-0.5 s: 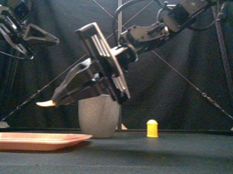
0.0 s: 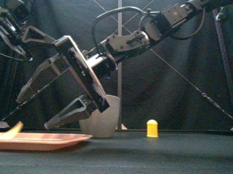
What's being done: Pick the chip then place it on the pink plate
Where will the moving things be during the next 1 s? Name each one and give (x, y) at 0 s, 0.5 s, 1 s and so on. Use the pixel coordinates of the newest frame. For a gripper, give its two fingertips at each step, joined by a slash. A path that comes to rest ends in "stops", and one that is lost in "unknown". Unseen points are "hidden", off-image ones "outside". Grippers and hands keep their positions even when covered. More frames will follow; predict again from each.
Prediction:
yellow potato chip: (11, 131) (3, 133) (4, 137)
right gripper: (17, 101)/(46, 127) (61, 58)/(77, 86) (129, 51)/(129, 70)

